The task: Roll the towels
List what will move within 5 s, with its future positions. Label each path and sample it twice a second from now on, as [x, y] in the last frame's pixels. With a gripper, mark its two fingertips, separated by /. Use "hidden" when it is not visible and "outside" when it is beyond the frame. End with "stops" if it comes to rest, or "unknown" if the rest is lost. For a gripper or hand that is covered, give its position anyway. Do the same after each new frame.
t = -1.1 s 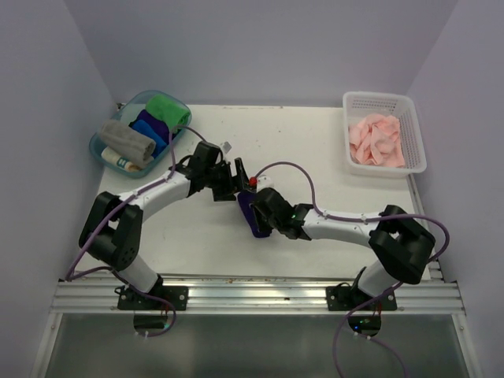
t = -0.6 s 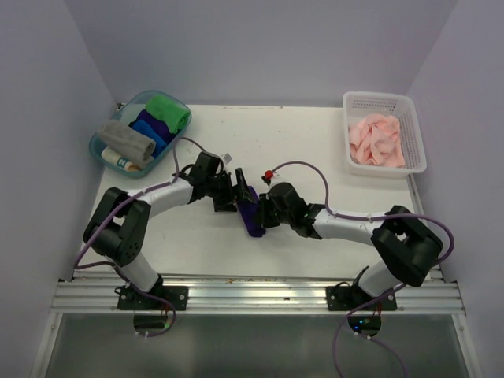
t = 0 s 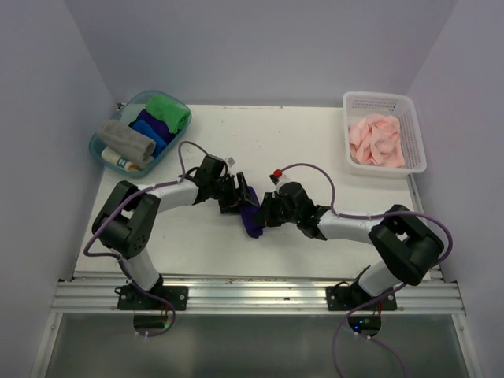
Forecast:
rolled purple towel: [251, 212] [251, 212] [245, 183] [213, 159] [180, 135] [152, 114] stops
robot's left gripper: [243, 211]/[257, 204] [249, 209]/[253, 206] [241, 180]/[246, 178] [175, 108]/[180, 105] [151, 119]/[154, 114] [149, 116]/[152, 112] [147, 122]/[154, 113] [144, 124]/[153, 112] [138, 116]/[148, 104] [127, 109]/[138, 96] [168, 126]/[186, 119]
robot's right gripper: [252, 219]/[254, 219] [249, 220]/[258, 219] [268, 206]/[285, 204] [276, 208]/[294, 206] [275, 210]/[292, 209] [274, 211]/[292, 211] [274, 211]/[292, 211] [274, 210]/[292, 210] [275, 210]/[292, 210] [276, 209]/[293, 209] [290, 193]/[317, 194]

